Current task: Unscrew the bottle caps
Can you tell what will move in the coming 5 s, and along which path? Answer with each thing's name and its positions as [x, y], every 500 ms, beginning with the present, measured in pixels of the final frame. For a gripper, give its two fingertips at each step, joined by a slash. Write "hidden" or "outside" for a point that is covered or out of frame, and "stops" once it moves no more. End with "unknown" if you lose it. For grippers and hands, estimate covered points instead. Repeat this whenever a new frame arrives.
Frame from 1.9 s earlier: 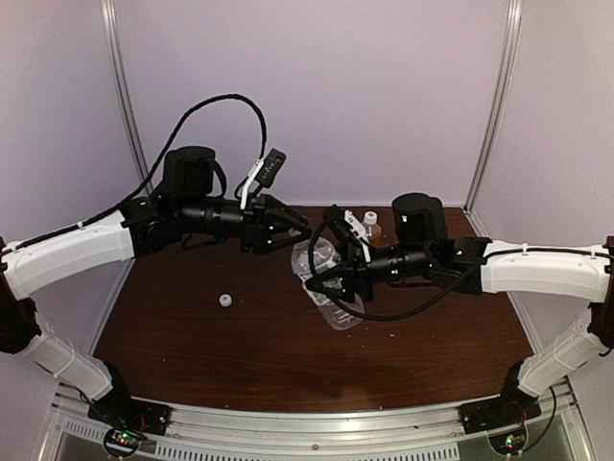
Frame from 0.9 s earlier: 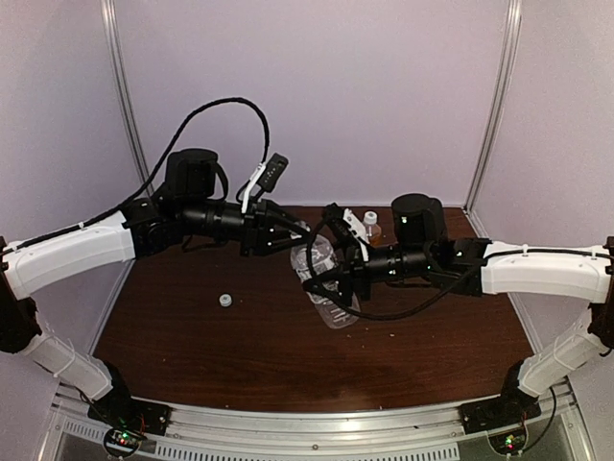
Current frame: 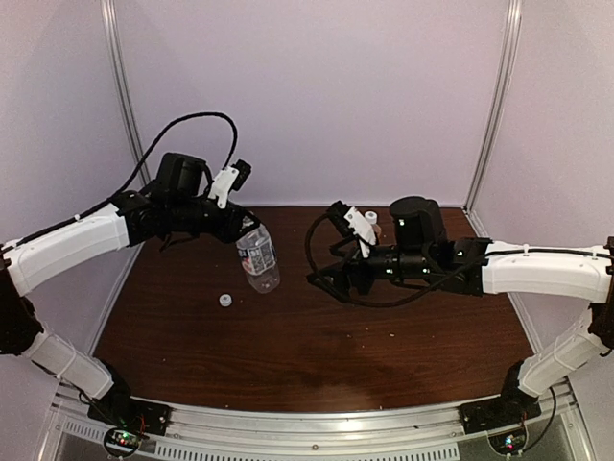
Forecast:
clear water bottle: [257, 255] [242, 252] stops
tea bottle with red and gold label: [366, 247] [366, 247] [366, 247] [366, 247] [366, 247] [366, 247] [366, 247] [366, 247] [364, 248] [355, 248] [324, 262]
white tea bottle cap: [370, 218] [370, 218] [370, 218] [370, 218] [370, 218] [370, 218] [370, 218] [370, 218] [370, 218] [366, 216] [339, 223]
robot's left gripper: [249, 219]/[258, 223] [236, 220]/[246, 224] [239, 221]/[250, 224] [229, 221]/[255, 227] [210, 197]/[243, 202] [209, 196]/[240, 202] [216, 202]/[244, 209] [218, 205]/[245, 212] [218, 205]/[245, 212] [227, 209]/[250, 218] [271, 231]/[283, 251]
robot's right gripper: [308, 279]/[330, 251] [314, 271]/[342, 248] [321, 270]/[351, 248] [323, 270]/[354, 249] [333, 258]/[369, 239] [355, 198]/[394, 187] [357, 211]/[390, 202] [360, 220]/[379, 216] [363, 223]/[374, 220] [362, 221]/[371, 219] [331, 226]/[336, 221]

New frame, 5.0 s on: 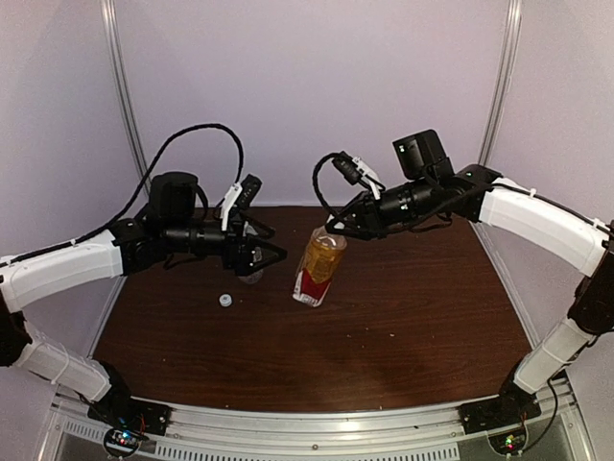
tea bottle with red and gold label: [319, 265] [307, 274] [306, 273] [309, 275] [309, 268] [307, 258] [305, 257] [304, 268] [301, 276] [302, 265] [298, 260]
white tea bottle cap: [335, 225] [324, 229] [325, 226] [325, 227] [322, 219] [319, 208] [317, 206] [313, 216] [308, 224] [311, 214] [308, 210]
robot's left gripper: [274, 234]/[285, 255] [306, 248]/[309, 275] [315, 263]/[313, 286] [319, 267]/[317, 282] [313, 254]/[316, 269] [313, 250]/[317, 264] [311, 248]/[316, 262] [312, 262]/[310, 277] [311, 271]/[304, 286] [308, 257]/[309, 272] [302, 252]/[307, 265]
robot's right gripper: [329, 228]/[333, 223] [319, 237]/[319, 231] [320, 235]/[320, 228] [321, 235]/[322, 228] [316, 218]/[332, 210] [309, 204]/[319, 201] [309, 201]/[313, 199] [304, 218]/[304, 213] [303, 225]/[299, 218] [308, 203]/[315, 189] [296, 204]/[314, 198]

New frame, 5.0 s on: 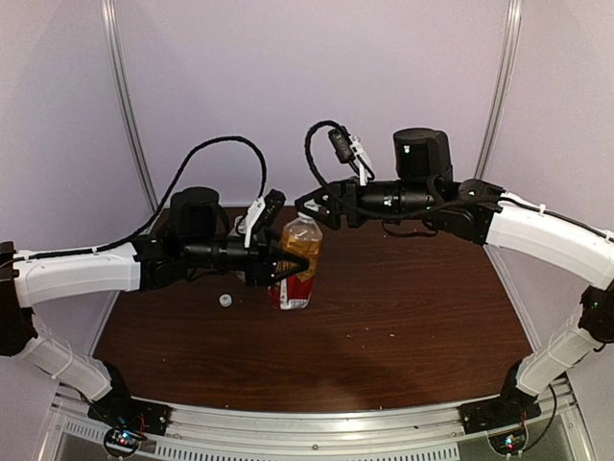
tea bottle with red and gold label: [297, 259] [296, 258] [295, 264] [296, 268] [297, 272] [295, 262] [291, 258] [290, 259] [289, 265] [288, 278] [289, 270]
white tea bottle cap: [308, 209] [307, 209] [306, 214] [305, 218] [306, 222] [305, 214] [302, 209] [301, 210] [298, 215] [298, 227] [299, 221]
robot's left gripper: [302, 252]/[307, 265] [300, 251]/[306, 264] [300, 251]/[305, 264] [304, 269]/[301, 283] [304, 265]/[304, 278] [299, 253]/[303, 265] [296, 250]/[302, 262] [294, 251]/[301, 262] [296, 260]/[299, 272] [299, 271]/[296, 285] [295, 262]/[298, 274]
robot's right gripper: [296, 204]/[314, 199] [299, 207]/[306, 205] [296, 210]/[301, 205] [299, 228]/[296, 220] [301, 218]/[303, 203] [300, 190]/[320, 184] [293, 208]/[309, 205] [295, 208]/[301, 206] [293, 219]/[295, 214] [296, 230]/[294, 220] [302, 201]/[311, 188]

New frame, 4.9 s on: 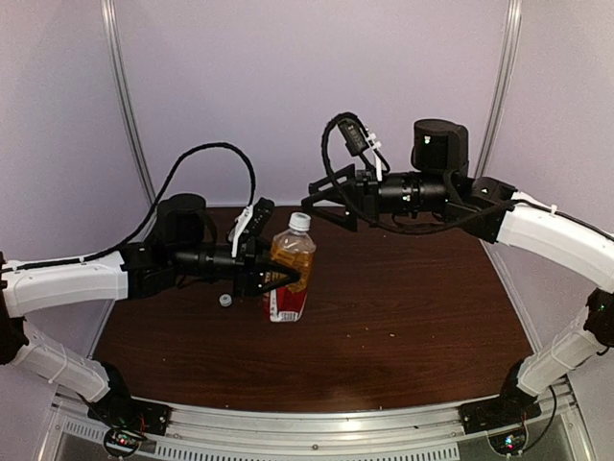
tea bottle with red and gold label: [290, 271] [287, 260] [286, 260] [286, 260] [286, 265] [284, 280] [285, 270] [284, 261] [282, 260] [281, 263] [282, 278]
white tea bottle cap: [299, 222] [297, 210] [297, 210] [296, 210] [295, 215] [293, 227] [292, 220] [292, 211] [290, 210] [290, 213] [289, 227]
robot's left gripper: [296, 263]/[298, 276] [293, 253]/[298, 265] [291, 254]/[297, 266] [291, 254]/[297, 265] [292, 256]/[295, 269] [295, 275]/[291, 289] [293, 263]/[293, 277] [289, 252]/[293, 264] [286, 252]/[292, 264] [285, 251]/[291, 262] [292, 271]/[289, 286]
robot's right gripper: [303, 205]/[309, 192] [286, 204]/[307, 196] [288, 207]/[300, 203] [287, 208]/[295, 206] [288, 210]/[292, 205] [290, 228]/[287, 219] [292, 202]/[302, 187] [280, 197]/[303, 188] [282, 206]/[294, 202] [281, 207]/[289, 204] [286, 228]/[284, 220]

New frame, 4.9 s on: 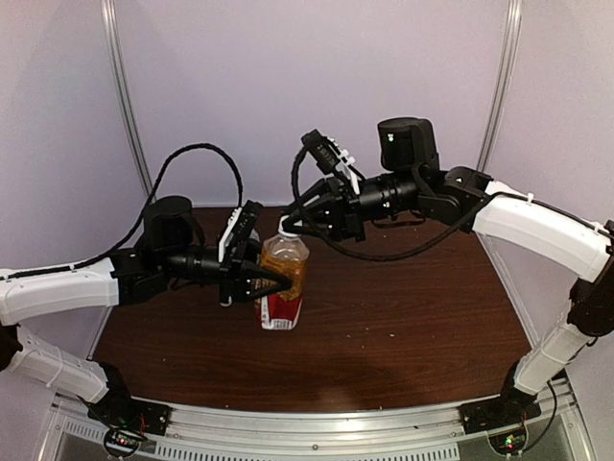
tea bottle with red and gold label: [282, 277] [282, 280] [282, 271] [281, 263] [279, 260] [279, 267] [278, 283] [280, 279] [280, 265] [278, 262] [277, 261]
white tea bottle cap: [289, 226] [290, 228] [290, 221] [290, 213] [289, 210] [288, 216] [287, 231] [287, 227] [288, 215] stops
robot's left gripper: [291, 268]/[290, 282] [292, 273]/[288, 288] [289, 261]/[291, 274] [285, 251]/[291, 263] [284, 251]/[290, 263] [284, 251]/[290, 263] [289, 278]/[285, 292] [289, 275]/[286, 290] [287, 256]/[290, 269] [283, 252]/[289, 264] [281, 253]/[288, 265]
robot's right gripper: [285, 226]/[284, 217] [290, 228]/[286, 216] [293, 201]/[303, 188] [279, 202]/[300, 195] [278, 208]/[287, 205] [280, 208]/[286, 205] [284, 237]/[280, 229] [284, 233]/[281, 219] [283, 206]/[296, 193] [274, 205]/[292, 199] [277, 209]/[285, 206]

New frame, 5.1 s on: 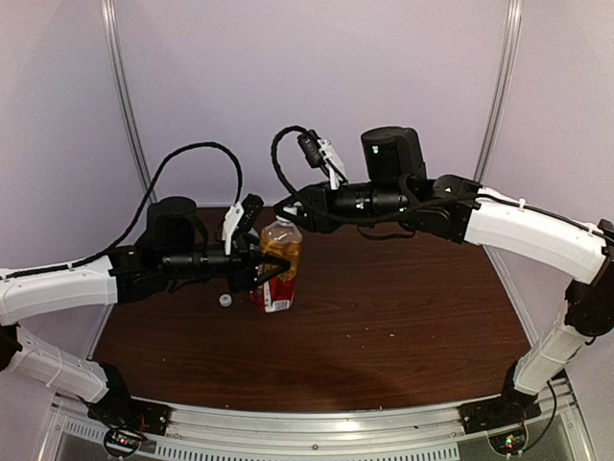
tea bottle with red and gold label: [277, 261] [279, 277] [280, 279] [279, 271] [278, 260] [277, 257] [276, 259] [279, 275] [279, 279] [280, 266] [278, 262]
white tea bottle cap: [286, 211] [287, 225] [287, 225] [286, 218] [286, 209] [285, 206] [284, 209] [286, 222] [286, 225] [286, 215] [283, 212]
robot's left gripper: [281, 253]/[288, 265] [289, 269]/[289, 282] [290, 275]/[286, 290] [289, 262]/[290, 275] [283, 251]/[289, 262] [281, 248]/[288, 260] [280, 249]/[287, 261] [290, 271]/[287, 285] [289, 275]/[286, 288] [287, 260]/[288, 274] [283, 252]/[288, 265]
robot's right gripper: [277, 209]/[285, 206] [281, 225]/[280, 218] [283, 230]/[278, 219] [290, 215]/[296, 199] [274, 196]/[299, 187] [274, 205]/[290, 200] [276, 206]/[284, 203] [285, 227]/[283, 219] [286, 228]/[283, 218] [293, 205]/[302, 192] [272, 193]/[298, 185]

